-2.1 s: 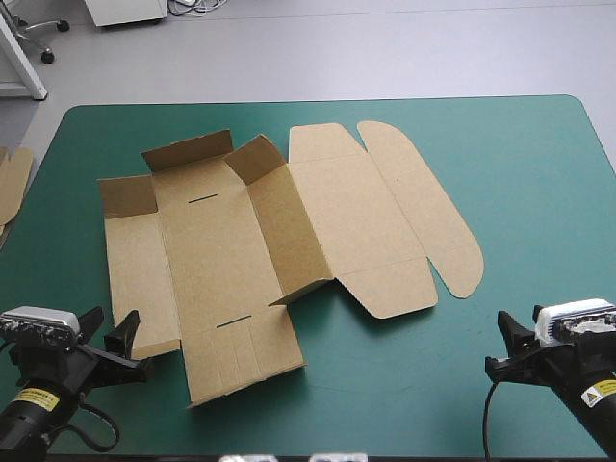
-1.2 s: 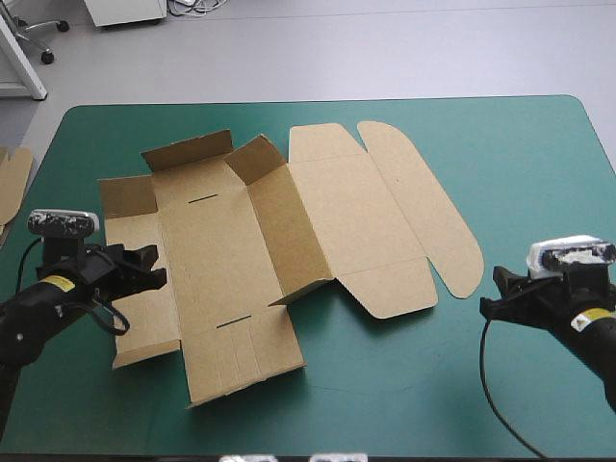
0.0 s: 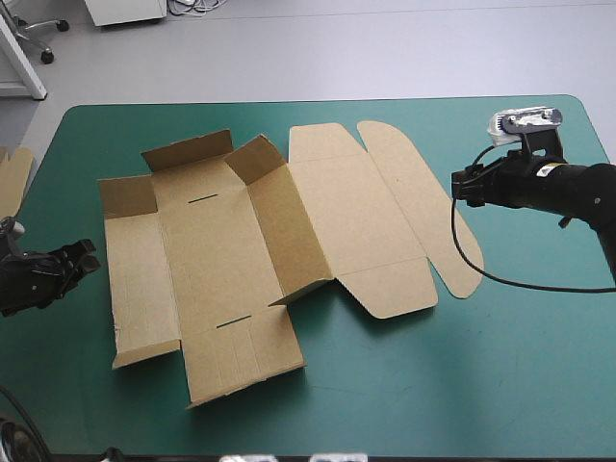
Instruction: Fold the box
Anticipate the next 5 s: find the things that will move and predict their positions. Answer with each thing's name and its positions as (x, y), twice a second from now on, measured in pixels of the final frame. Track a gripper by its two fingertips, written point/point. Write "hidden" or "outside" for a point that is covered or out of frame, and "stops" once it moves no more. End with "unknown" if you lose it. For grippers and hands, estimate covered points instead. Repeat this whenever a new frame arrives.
brown cardboard box: (281, 244) (281, 244) (282, 244) (295, 240) (306, 236) (309, 248) (306, 273) (289, 282) (290, 255) (303, 252) (303, 256)
left gripper: (90, 243)/(97, 265) (101, 253)/(113, 278) (133, 263)/(139, 268) (151, 263)/(157, 267) (166, 262)/(171, 264) (167, 244)/(171, 244) (176, 213)/(181, 210) (212, 166)/(216, 162) (270, 124)/(272, 120) (308, 122)/(309, 117) (313, 128)/(314, 124)
right gripper: (455, 176)/(470, 171) (447, 176)/(462, 171) (446, 178)/(461, 173) (447, 178)/(462, 173) (449, 178)/(463, 173) (448, 176)/(462, 172) (448, 174)/(460, 170) (469, 170)/(479, 166) (513, 166)/(518, 163) (526, 180)/(531, 177) (514, 176)/(519, 173)

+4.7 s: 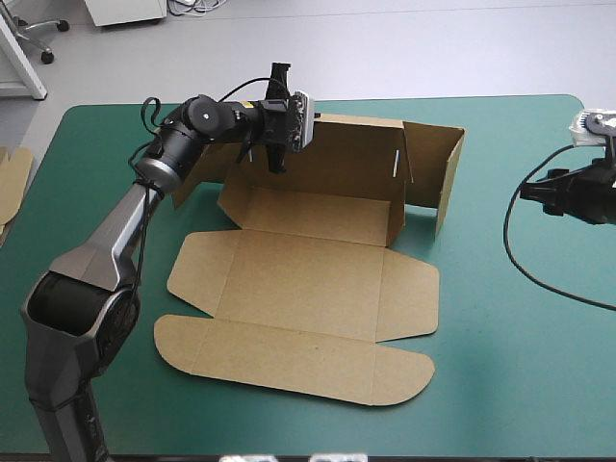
brown cardboard box: (307, 254) (300, 257) (300, 260) (301, 263) (301, 266) stops
left gripper: (318, 122)/(319, 117) (309, 133)/(310, 128) (304, 140)/(305, 136) stops
right gripper: (528, 186)/(533, 183) (504, 169)/(509, 166) (462, 136)/(465, 132) (428, 128)/(430, 124) (411, 136)/(412, 132) (405, 144)/(407, 141) (398, 168)/(398, 163) (388, 185)/(388, 179) (387, 190)/(387, 184) (378, 189)/(378, 183) (374, 193)/(374, 188)

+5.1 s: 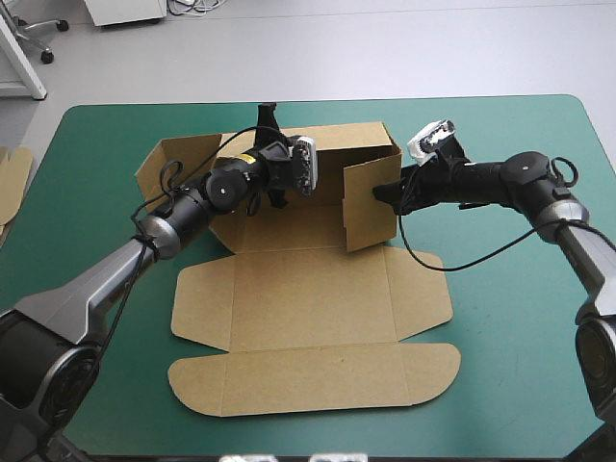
brown cardboard box: (298, 269) (310, 268) (322, 256) (324, 259) (326, 260) (327, 262) (330, 264) (340, 273) (357, 283) (369, 291) (374, 291)
left gripper: (303, 143)/(304, 139) (313, 141)/(314, 136) (317, 137)/(317, 132) (325, 140)/(325, 135) (328, 141)/(328, 136) (336, 151)/(335, 137) (350, 157)/(347, 137) (358, 160)/(354, 139) (315, 129)/(308, 109) (168, 83)/(145, 55) (127, 111)/(93, 87)
right gripper: (373, 194)/(373, 189) (375, 186)/(375, 180) (383, 175)/(383, 169) (384, 174)/(384, 168) (393, 168)/(396, 162) (399, 163)/(409, 158) (400, 159)/(414, 156) (408, 160)/(420, 158) (427, 159)/(435, 157) (438, 162)/(446, 160) (443, 164)/(450, 162)

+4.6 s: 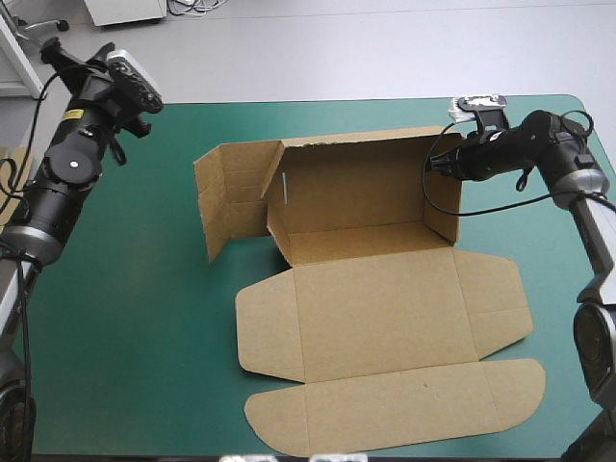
brown cardboard box: (371, 293) (375, 291) (379, 288) (382, 286) (381, 281) (379, 275) (379, 264) stops
left gripper: (138, 74)/(112, 45) (125, 119)/(88, 97) (112, 164)/(65, 149) (106, 194)/(52, 186) (125, 175)/(72, 175) (113, 190)/(61, 181) (112, 191)/(60, 182) (137, 198)/(86, 186) (128, 194)/(75, 184) (119, 165)/(57, 160) (102, 143)/(34, 142)
right gripper: (440, 163)/(448, 161) (443, 164)/(451, 162) (447, 165)/(455, 164) (449, 166)/(457, 165) (449, 164)/(457, 163) (449, 164)/(457, 163) (436, 171)/(472, 167) (466, 126)/(502, 123) (464, 155)/(500, 152) (455, 176)/(493, 174) (443, 182)/(480, 179)

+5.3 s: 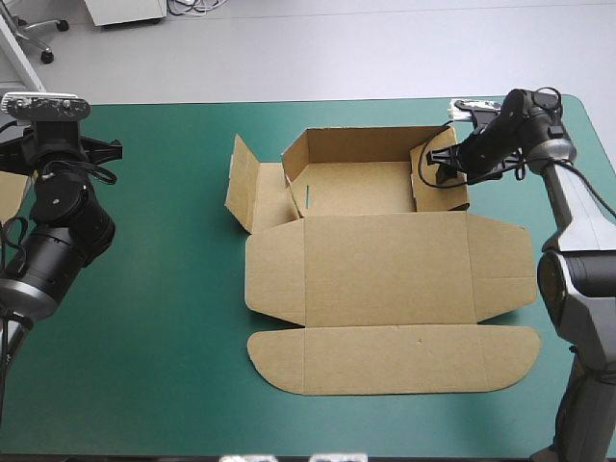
brown cardboard box: (379, 264) (382, 268) (399, 268) (415, 267) (426, 261) (425, 243) (425, 229) (431, 228) (434, 228) (434, 226) (422, 218)
left gripper: (98, 143)/(29, 143) (98, 143)/(29, 143) (117, 150)/(51, 146) (137, 156)/(73, 148) (167, 165)/(115, 154) (219, 177)/(194, 168) (265, 184)/(263, 176) (284, 162)/(283, 155) (301, 143)/(300, 137) (306, 132)/(305, 126) (290, 125)/(289, 120)
right gripper: (438, 181)/(473, 178) (443, 188)/(456, 186) (467, 186)/(478, 184) (492, 185)/(502, 183) (510, 176)/(519, 174) (516, 155)/(525, 153) (521, 137)/(529, 136) (521, 136)/(530, 134) (522, 136)/(531, 134) (522, 136)/(531, 134) (508, 132)/(517, 131)

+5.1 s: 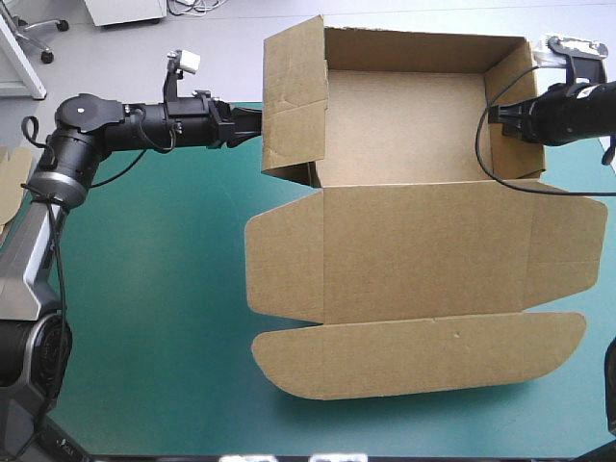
brown cardboard box: (418, 216) (397, 219) (394, 219) (376, 208) (367, 181) (353, 192) (333, 207) (331, 207) (339, 210) (340, 210) (344, 209)
left gripper: (283, 123)/(282, 118) (278, 113)/(277, 107) (273, 99)/(272, 90) (206, 105)/(209, 95) (76, 97)/(63, 85) (106, 140)/(98, 131) (162, 179)/(161, 173) (175, 157)/(173, 151) (196, 132)/(194, 127) (201, 126)/(199, 120) (211, 123)/(209, 117)
right gripper: (503, 131)/(512, 130) (473, 133)/(482, 131) (472, 133)/(481, 131) (468, 130)/(477, 128) (470, 100)/(479, 98) (455, 105)/(464, 103) (431, 118)/(440, 115) (425, 121)/(433, 118) stops

